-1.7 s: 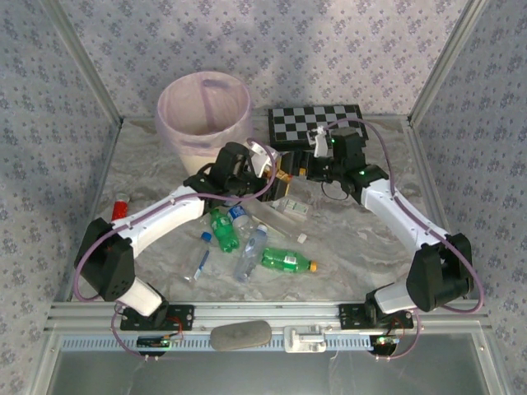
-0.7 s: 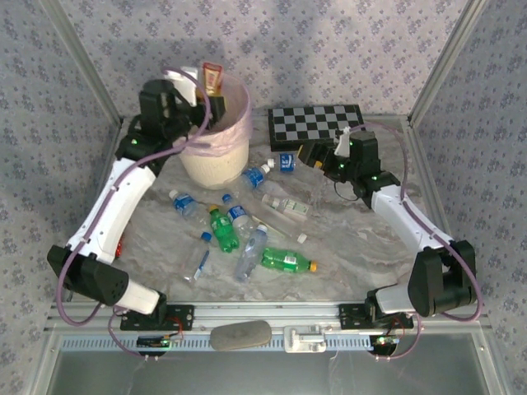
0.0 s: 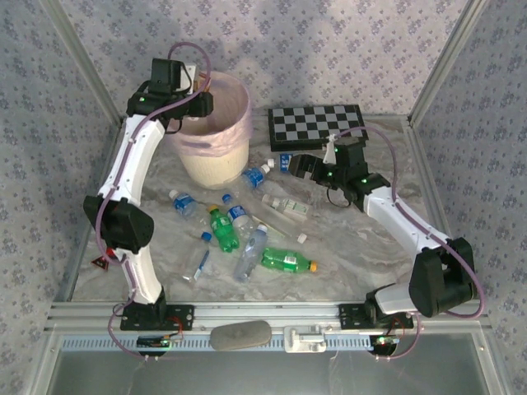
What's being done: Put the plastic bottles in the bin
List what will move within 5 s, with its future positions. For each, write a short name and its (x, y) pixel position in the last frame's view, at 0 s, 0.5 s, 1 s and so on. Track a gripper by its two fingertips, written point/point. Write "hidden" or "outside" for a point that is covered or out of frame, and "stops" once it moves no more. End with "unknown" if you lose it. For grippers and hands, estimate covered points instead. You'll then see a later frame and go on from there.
bottle with red and gold label: (202, 92) (199, 108) (196, 124) (193, 134) stops
clear bottle with blue cap: (197, 258) (197, 258) (197, 258) (197, 258) (197, 258) (197, 258) (207, 242) (223, 216) (239, 193) (251, 190) (263, 186)
robot's left gripper: (190, 103)/(207, 103) (185, 106)/(214, 107) (172, 137)/(205, 139) (180, 218)/(211, 217) (175, 262)/(206, 259) (183, 266)/(207, 264) (189, 267)/(204, 267) (202, 230)/(216, 229) (237, 202)/(248, 201) (256, 198)/(266, 199) (252, 195)/(272, 198)
robot's right gripper: (291, 165)/(313, 172) (291, 166)/(314, 172) (291, 167)/(314, 174) (287, 169)/(310, 176) (288, 169)/(311, 176) (288, 171)/(311, 178) (288, 171)/(312, 178) (283, 167)/(304, 173) (264, 173)/(281, 173) (252, 177)/(266, 175) (252, 180)/(262, 178)

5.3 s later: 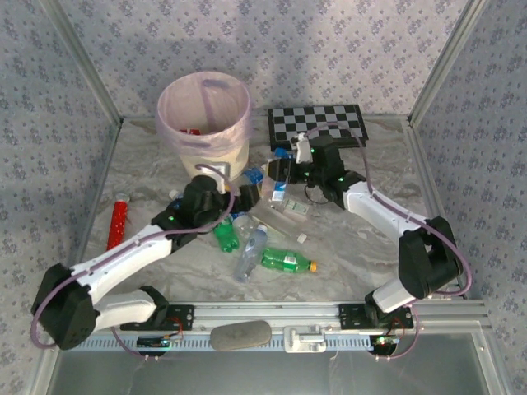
clear bottle with blue cap: (276, 177) (266, 124) (232, 100) hidden hidden hidden hidden hidden hidden hidden hidden
robot's left gripper: (231, 188)/(256, 187) (170, 200)/(193, 185) (163, 210)/(185, 194) (162, 214)/(184, 197) (163, 214)/(184, 198) (173, 218)/(195, 201) (180, 218)/(203, 201) (186, 223)/(206, 207) (189, 219)/(202, 208) (186, 221)/(199, 210) (184, 224)/(201, 212)
robot's right gripper: (267, 168)/(278, 168) (260, 104)/(272, 102) (218, 80)/(229, 77) (206, 89)/(222, 84) (206, 89)/(225, 83) (233, 108)/(257, 97) (268, 149)/(295, 143) (277, 165)/(305, 161) stops

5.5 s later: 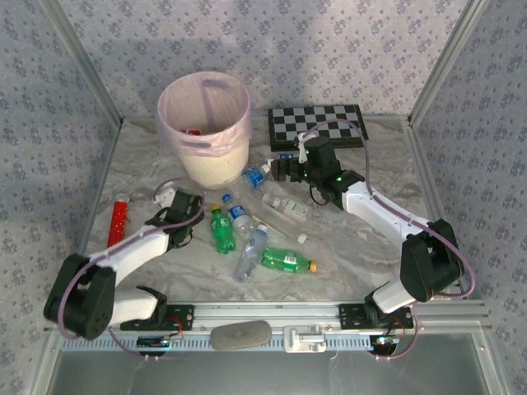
blue-label bottle with white cap: hidden hidden hidden (192, 89) (199, 99) (213, 124) (216, 131) stops
robot's left gripper: (180, 219)/(193, 209) (175, 191)/(190, 184) (187, 127)/(207, 127) (183, 105)/(200, 103) (189, 117)/(208, 115) (185, 115)/(212, 111) (187, 119)/(217, 118) (217, 152)/(244, 155) (210, 159)/(238, 162) stops
robot's right gripper: (276, 165)/(303, 161) (266, 163)/(292, 159) (264, 161)/(288, 157) (267, 167)/(292, 163) (269, 167)/(294, 163) (272, 167)/(297, 163) (281, 164)/(308, 164) (293, 167)/(317, 176) (293, 155)/(309, 174) (294, 147)/(304, 166) (297, 146)/(302, 160)

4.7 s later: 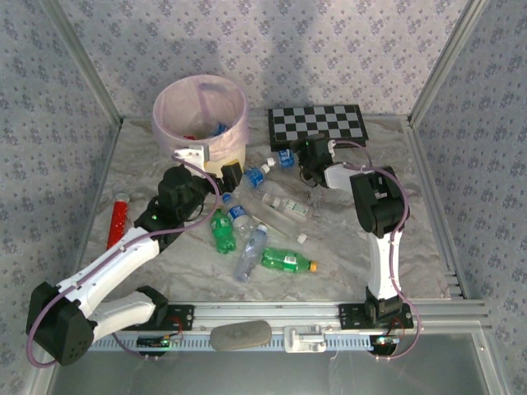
blue-label bottle with white cap: (289, 157) (290, 157) (292, 163) (293, 169) (290, 168) (288, 168) (284, 165) (277, 158) (230, 130) (184, 102) (189, 110)
robot's left gripper: (208, 159)/(237, 161) (208, 159)/(236, 161) (213, 160)/(241, 164) (238, 160)/(263, 169) (263, 164)/(286, 173) (274, 172)/(294, 182) (277, 173)/(290, 179) (267, 164)/(281, 169) (232, 116)/(249, 122) (175, 105)/(193, 106) (179, 118)/(198, 118)
robot's right gripper: (296, 147)/(304, 165) (297, 146)/(301, 158) (298, 155)/(303, 165) (303, 154)/(309, 162) (296, 154)/(304, 158) (291, 156)/(299, 159) (286, 155)/(294, 158) (296, 141)/(312, 149) (306, 146)/(324, 156) (300, 154)/(318, 166) (300, 155)/(318, 167)

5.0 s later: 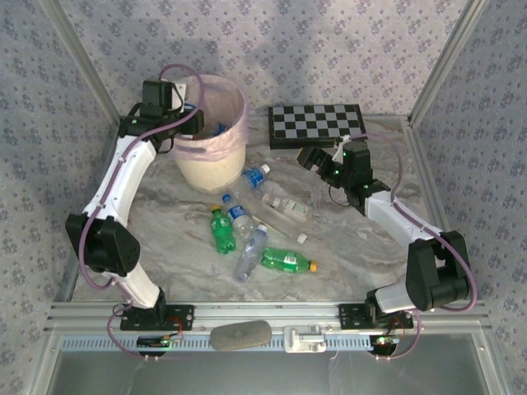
blue-label bottle with white cap: (189, 110) (209, 133) stops
clear bottle with white and green label: (288, 207) (288, 207) (288, 207) (288, 207) (288, 207) (287, 207) (286, 209) (288, 209) (290, 210) (294, 191) (300, 168)
green bottle with yellow cap: (221, 230) (221, 230) (221, 230) (221, 230) (221, 230) (219, 230) (214, 232) (207, 234) (201, 236) (205, 235) (212, 233)
robot's left gripper: (179, 118)/(197, 118) (174, 114)/(202, 114) (204, 125)/(234, 131) (226, 157)/(254, 164) (224, 155)/(252, 161) (223, 155)/(252, 160) (224, 155)/(252, 161) (224, 156)/(253, 161) (224, 156)/(253, 161) (232, 157)/(260, 165) (256, 163)/(283, 174)
robot's right gripper: (300, 154)/(318, 167) (303, 155)/(323, 166) (289, 169)/(313, 175) (284, 188)/(310, 184) (281, 205)/(303, 195) (281, 205)/(302, 194) (276, 209)/(297, 196) (279, 210)/(300, 198) (281, 210)/(299, 199) (293, 179)/(308, 176) (301, 156)/(312, 161)

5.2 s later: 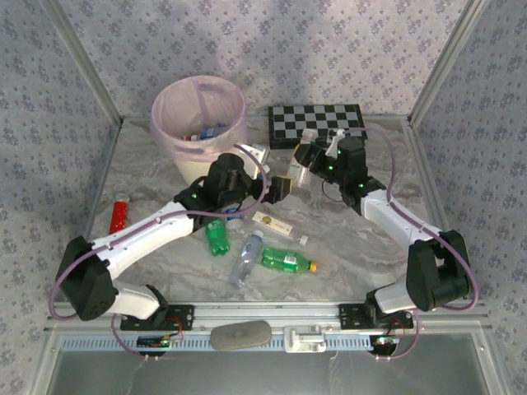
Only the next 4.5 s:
clear bottle with white and green label: (302, 159) (294, 154) (285, 150) (276, 144) (255, 126) (206, 85) (194, 100) (218, 114) (216, 121) (213, 129)
robot's left gripper: (263, 168)/(289, 179) (270, 169)/(294, 177) (276, 170)/(292, 175) (271, 165)/(288, 170) (254, 138)/(272, 143) (200, 105)/(221, 108) (184, 120)/(204, 122) (181, 117)/(212, 119) (190, 139)/(221, 142) (180, 146)/(212, 149)
robot's right gripper: (296, 150)/(305, 156) (278, 142)/(285, 146) (275, 143)/(283, 146) (283, 139)/(293, 145) (299, 140)/(312, 148) (296, 153)/(313, 164) (295, 156)/(313, 167) (288, 160)/(307, 171) (256, 171)/(272, 183) (248, 165)/(261, 179)

